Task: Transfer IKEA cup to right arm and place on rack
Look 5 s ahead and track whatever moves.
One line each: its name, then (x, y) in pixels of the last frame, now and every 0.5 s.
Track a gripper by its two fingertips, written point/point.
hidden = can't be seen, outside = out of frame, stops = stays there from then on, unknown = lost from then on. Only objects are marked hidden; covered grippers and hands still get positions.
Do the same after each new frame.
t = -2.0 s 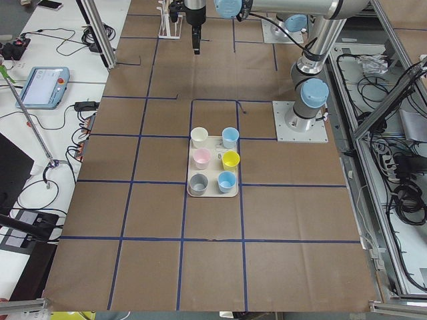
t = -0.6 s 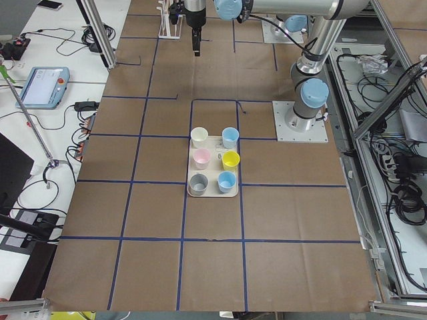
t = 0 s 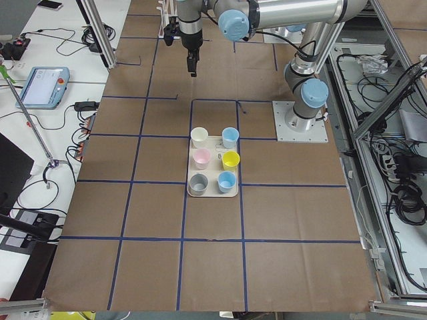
cream white cup: (199, 137) (199, 137) (199, 137) (199, 137) (199, 137) (199, 137) (199, 137) (197, 134) (194, 128) (189, 121) (173, 102)
robot's left gripper: (194, 75)/(197, 60) (197, 104)/(200, 87) (199, 120)/(201, 104) (201, 129)/(203, 113) (200, 134)/(202, 119) (202, 136)/(204, 121) (201, 138)/(203, 124) (200, 136)/(201, 130) (199, 130)/(199, 129) (191, 114)/(191, 114) (174, 95)/(174, 95)
robot's right gripper: outside outside outside outside outside outside outside (195, 0)/outside (185, 0)/outside (179, 0)/(186, 1) (179, 4)/(187, 7)

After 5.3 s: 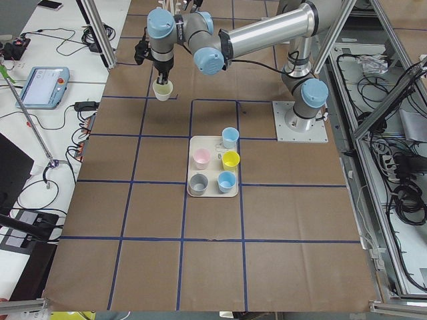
cream white cup: (163, 90) (162, 80) (162, 69) (165, 57) (175, 43) (178, 36) (180, 34) stops
robot's left gripper: (165, 82)/(165, 82) (161, 71)/(161, 70) (161, 66)/(162, 66) (173, 49)/(173, 48) (182, 36)/(182, 36) (187, 30)/(188, 30) stops
robot's right gripper: (185, 12)/(192, 16) (185, 19)/(192, 27) (182, 17)/(189, 29) (182, 17)/(187, 30) (181, 23)/(187, 35) (180, 21)/(187, 36) (180, 20)/(187, 35) (179, 20)/(186, 36) (178, 23)/(185, 39) (177, 24)/(184, 40) (177, 27)/(184, 43)

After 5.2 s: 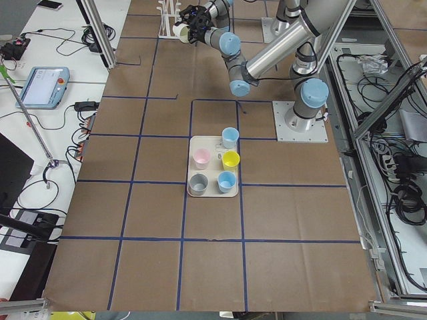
cream white cup: (181, 33) (181, 32) (181, 31) (180, 30) (179, 29) (174, 23) (168, 14) (163, 7) (159, 3) (156, 0) (156, 2)
robot's left gripper: (188, 27)/(189, 26) (188, 27)/(189, 26) (185, 29)/(190, 22) (184, 36)/(194, 21) (192, 42)/(200, 25) (190, 57)/(194, 38) (189, 72)/(186, 54) (196, 65)/(190, 48) (196, 56)/(191, 42) (201, 52)/(200, 39) (205, 53)/(204, 40)
robot's right gripper: (177, 28)/(184, 43) (175, 28)/(181, 41) (175, 28)/(180, 40) (176, 28)/(181, 40) (174, 27)/(179, 39) (167, 22)/(169, 30) (163, 17)/(162, 18) (158, 6)/(158, 1) outside outside (150, 2)/outside

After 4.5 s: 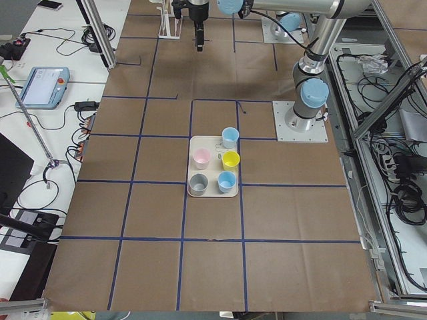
cream white cup: (156, 0) (156, 2) (157, 6) (159, 10) (160, 13) stops
light blue cup: (230, 137) (230, 137) (230, 137) (230, 137) (230, 137) (230, 137) (230, 137) (230, 137) (230, 137) (228, 136) (222, 132)
robot's left gripper: (200, 52)/(199, 39) (205, 53)/(204, 40) (205, 52)/(204, 39) (205, 63)/(204, 49) (214, 89)/(214, 74) (228, 115)/(227, 98) (231, 126)/(230, 109) (231, 133)/(230, 117) (232, 136)/(231, 121) (233, 136)/(233, 129) (229, 133)/(229, 132)
robot's right gripper: outside (150, 2)/outside (150, 5)/outside (151, 6)/outside (151, 6)/outside outside outside outside (164, 3)/(160, 7) (166, 12)/(166, 18) (167, 16)/(170, 22)

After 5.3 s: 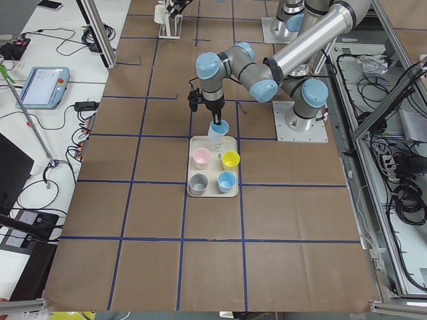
light blue cup: (218, 130) (191, 118) (164, 106) (142, 92) (149, 65) (157, 48) (164, 43) (171, 39) stops
robot's left gripper: (219, 125)/(219, 124) (195, 112)/(195, 111) (160, 105)/(160, 104) (146, 88)/(147, 87) (151, 67)/(151, 67) (170, 41)/(170, 41) (180, 38)/(181, 37) stops
robot's right gripper: (169, 12)/(172, 19) (169, 9)/(173, 17) (169, 9)/(173, 17) (169, 11)/(173, 19) (169, 11)/(173, 19) (168, 10)/(173, 19) (168, 10)/(173, 19) (170, 10)/(178, 24) (172, 14)/(181, 28) (171, 20)/(181, 34) (171, 25)/(182, 40)

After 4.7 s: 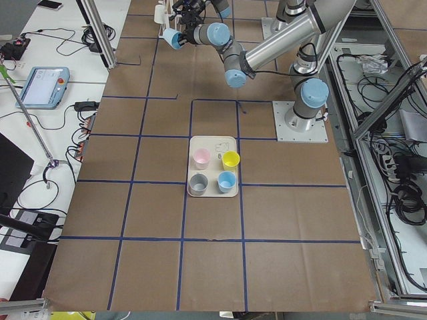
light blue cup: (172, 38) (173, 38) (173, 37) (173, 37) (173, 37) (174, 36) (174, 36) (169, 30) (164, 24) (161, 21) hidden
robot's left gripper: (180, 36)/(181, 36) (181, 36)/(181, 35) (181, 35)/(182, 35) (181, 36)/(182, 36) (181, 36)/(182, 36) (179, 37)/(184, 33) (178, 42)/(190, 30) (183, 58)/(192, 44) (172, 67)/(176, 48) (168, 63)/(168, 45) (185, 56)/(182, 41)
robot's right gripper: (172, 22)/(182, 36) (170, 27)/(181, 42) (168, 29)/(179, 43) (168, 31)/(178, 44) (169, 32)/(178, 44) (169, 33)/(178, 44) (169, 33)/(177, 44) (168, 31)/(176, 42) (162, 24)/(169, 34) (158, 15)/(160, 21) outside

